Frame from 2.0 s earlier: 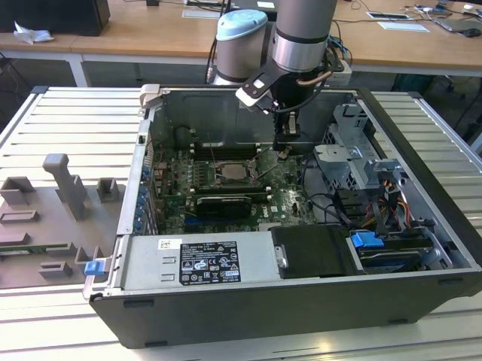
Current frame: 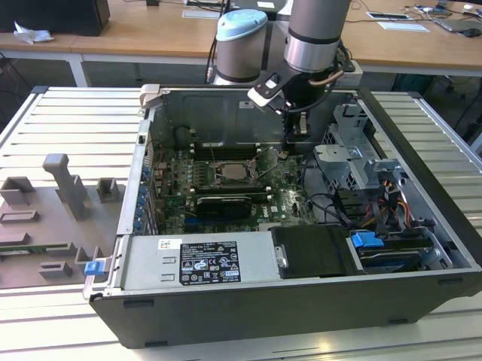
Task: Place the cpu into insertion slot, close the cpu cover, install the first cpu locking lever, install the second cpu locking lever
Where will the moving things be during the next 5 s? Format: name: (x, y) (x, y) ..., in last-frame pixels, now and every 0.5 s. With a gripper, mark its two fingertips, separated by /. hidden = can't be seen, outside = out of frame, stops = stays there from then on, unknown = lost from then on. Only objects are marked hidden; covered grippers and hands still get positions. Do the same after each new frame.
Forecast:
metal CPU socket cover: (264, 162) (264, 162) (264, 162) (264, 162) (263, 162) (262, 162) (260, 161) (259, 161) (257, 160) stops
gripper: (289, 150)/(288, 150) (291, 150)/(291, 150) (289, 153)/(289, 153) (284, 157)/(284, 156) (281, 157)/(281, 156) (279, 157)/(279, 156) (277, 157)/(277, 157) (274, 157)/(274, 157) (273, 157)/(273, 157) (271, 157)/(271, 157) (269, 157)/(269, 157)

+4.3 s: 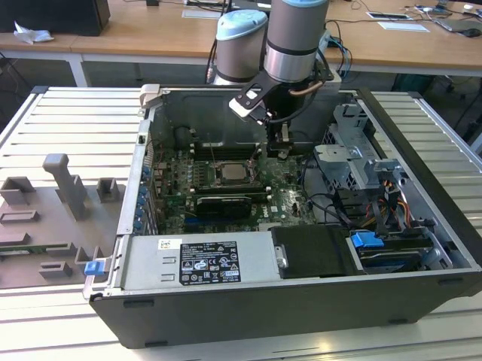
metal CPU socket cover: (256, 160) (255, 160) (253, 159) (252, 159) (246, 163) (241, 166) (236, 170) stops
gripper: (272, 157)/(272, 157) (270, 157)/(270, 157) (267, 157)/(267, 157) (262, 158)/(262, 157) (260, 159)/(260, 159) (254, 163)/(254, 163) (243, 166)/(243, 165) (236, 168)/(236, 167) (232, 169)/(231, 169) (230, 170)/(230, 170) (228, 171)/(228, 171)

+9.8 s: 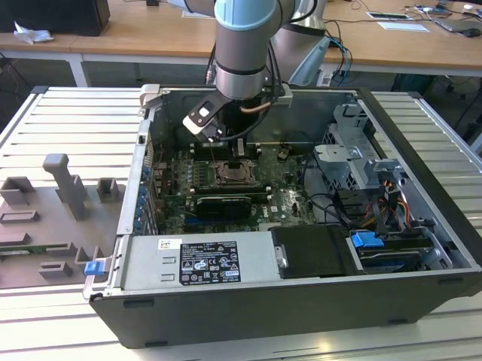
gripper: (235, 168)/(235, 168) (235, 168)/(235, 168) (235, 168)/(235, 168) (235, 168)/(235, 167) (235, 167)/(235, 167) (235, 166)/(235, 165) (235, 162)/(235, 162) (236, 159)/(236, 159) (236, 156)/(236, 156) stops

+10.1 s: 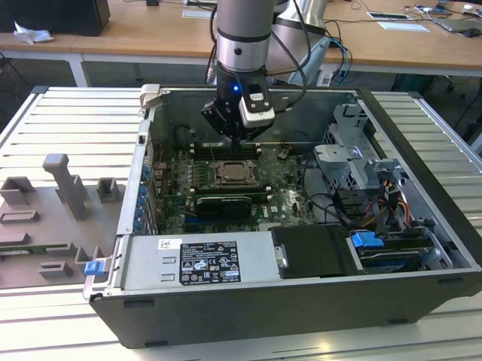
gripper: (236, 154)/(236, 153) (236, 154)/(236, 154) (236, 154)/(235, 154) (233, 154)/(233, 154) (228, 154)/(228, 154) (228, 154)/(227, 154) (223, 154)/(223, 154) (222, 153)/(221, 153) (212, 153)/(212, 153) (205, 153)/(205, 153) (202, 151)/(202, 151)

